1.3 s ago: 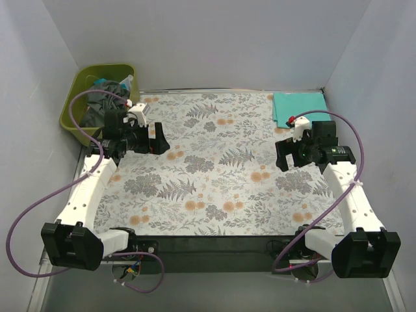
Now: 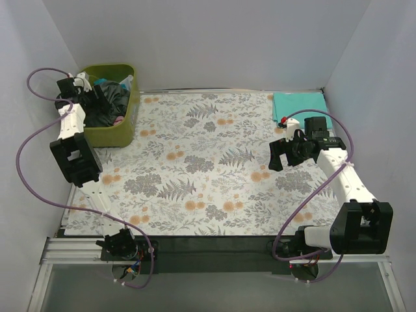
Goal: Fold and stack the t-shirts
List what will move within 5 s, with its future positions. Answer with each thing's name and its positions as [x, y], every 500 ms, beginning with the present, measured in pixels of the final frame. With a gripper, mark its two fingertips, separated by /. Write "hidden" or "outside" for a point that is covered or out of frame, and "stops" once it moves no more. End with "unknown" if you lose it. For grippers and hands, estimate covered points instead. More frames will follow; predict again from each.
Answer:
dark grey t-shirt: [104, 104] [137, 108] [169, 112] [202, 116] [208, 138] [214, 160] [221, 183] [218, 186] [216, 189] [216, 189] [219, 186]
robot's left gripper: [99, 110]/[111, 106] [91, 73]/[93, 73] [85, 22]/[87, 22] [182, 87]/[183, 88] [162, 146]/[172, 150] [186, 167]/[195, 175] [195, 160]/[196, 160] [183, 166]/[184, 167] [179, 169]/[185, 179] [195, 154]/[203, 161] [205, 167]/[206, 167]
robot's right gripper: [270, 167]/[288, 159] [270, 167]/[288, 159] [270, 166]/[288, 158] [272, 158]/[290, 150] [270, 162]/[286, 155] [252, 191]/[261, 186] [251, 180]/[251, 180] [251, 181]/[252, 180] [258, 183]/[264, 173] [251, 184]/[256, 178] [252, 169]/[253, 169]

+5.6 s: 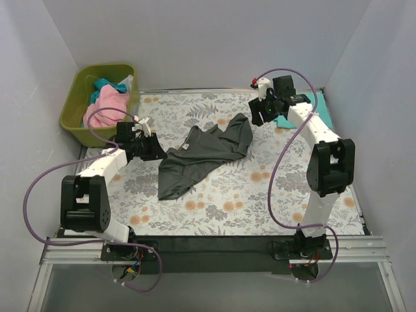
dark grey t-shirt: [203, 153] [203, 153] [208, 153] [225, 155] [225, 157] [225, 158] [225, 157] [226, 147] [230, 144] [233, 149] [237, 155]
robot's left gripper: [163, 156]/[167, 155] [154, 157]/[164, 160] [180, 154]/[181, 154] [250, 171]/[253, 177] [177, 143]/[183, 143] [180, 166]/[189, 164] [195, 164]/[201, 163] [174, 130]/[176, 130] [178, 184]/[187, 185] [173, 153]/[183, 156] [176, 152]/[182, 152]
robot's right gripper: [253, 122]/[263, 117] [241, 153]/[245, 150] [247, 148]/[254, 144] [283, 152]/[291, 151] [249, 174]/[255, 168] [249, 183]/[256, 175] [254, 183]/[256, 181] [275, 146]/[275, 146] [292, 179]/[292, 179] [297, 178]/[297, 178] [297, 163]/[298, 163]

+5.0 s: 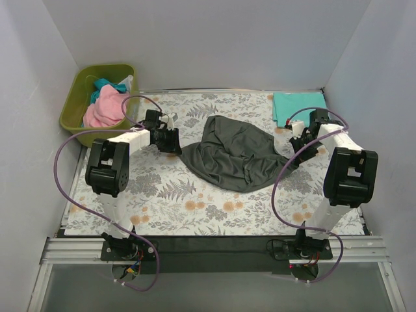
dark grey t-shirt: [237, 155] [233, 144] [230, 128] [224, 96] [220, 83] [217, 104] [215, 129] [213, 144] stops
robot's left gripper: [177, 152]/[182, 153] [165, 135]/[166, 134] [145, 116]/[147, 116] [150, 71]/[152, 70] [122, 37]/[124, 37] [153, 157]/[155, 157] [145, 184]/[148, 185] [139, 154]/[147, 155] [151, 150]/[159, 150] stops
robot's right gripper: [297, 163]/[298, 163] [306, 150]/[307, 150] [316, 130]/[317, 130] [297, 81]/[297, 81] [311, 30]/[312, 29] [282, 135]/[282, 135] [287, 172]/[291, 168] [276, 131]/[282, 126] [244, 135]/[250, 130] [240, 137]/[245, 133] [243, 138]/[244, 137]

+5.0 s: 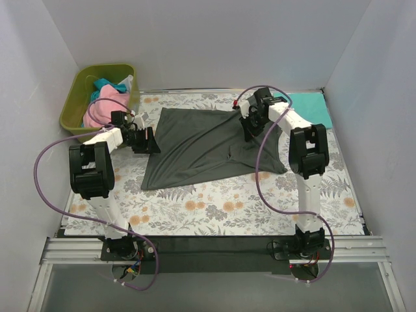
dark grey t-shirt: [213, 144] [216, 148] [218, 152] [220, 155] stops
robot's left gripper: [153, 152]/[160, 151] [150, 152]/[158, 151] [149, 153]/[157, 152] [146, 172]/[154, 174] [151, 177]/[158, 180] [152, 176]/[159, 179] [176, 173]/[178, 177] [237, 200]/[236, 205] [265, 192]/[265, 197] [261, 198]/[261, 204] [255, 195]/[256, 202]
robot's right gripper: [246, 140]/[246, 139] [260, 170]/[260, 170] [278, 210]/[278, 209] [284, 217]/[283, 210] [269, 198]/[270, 193] [260, 201]/[261, 197] [264, 197]/[264, 196] [266, 193]/[266, 193] stops

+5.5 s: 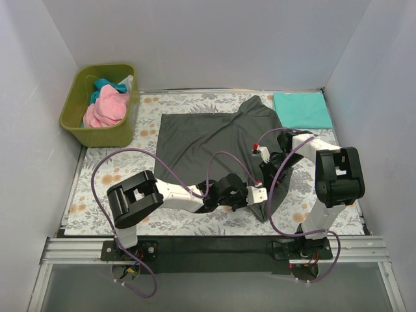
robot's left gripper: [251, 200]/[251, 202] [234, 210]/[235, 217] [231, 205]/[234, 215] [240, 200]/[244, 212] [243, 200]/[248, 211] [247, 198]/[250, 203] [242, 201]/[243, 203] [233, 210]/[234, 212] [219, 195]/[224, 206] [174, 183]/[180, 188] [154, 192]/[159, 198]
robot's right gripper: [264, 193]/[265, 193] [255, 202]/[255, 201] [248, 206]/[248, 205] [249, 200]/[250, 200] [249, 198]/[249, 198] [248, 198]/[249, 198] [253, 197]/[255, 195] [271, 200]/[273, 199] [271, 185]/[273, 183] [272, 191]/[273, 189] [277, 194]/[279, 192]

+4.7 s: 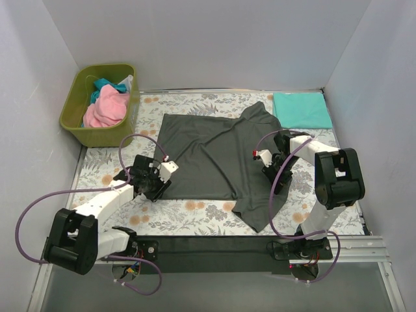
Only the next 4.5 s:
dark grey t-shirt: [222, 161] [220, 165] [218, 168] [218, 168] [215, 168] stops
robot's left gripper: [155, 191]/[160, 197] [152, 189]/[158, 197] [157, 137]/[166, 140] [162, 122]/[170, 124] [154, 125]/[160, 127] [153, 124]/[163, 126] [151, 116]/[164, 119] [150, 121]/[163, 124] [153, 122]/[160, 123] [153, 118]/[160, 119]
robot's right gripper: [276, 194]/[278, 192] [275, 185]/[277, 181] [262, 140]/[264, 138] [263, 129]/[264, 129] [268, 131]/[269, 130] [262, 120]/[267, 117] [259, 119]/[266, 115] [259, 122]/[265, 119] [261, 121]/[261, 121] [260, 120]/[264, 117]

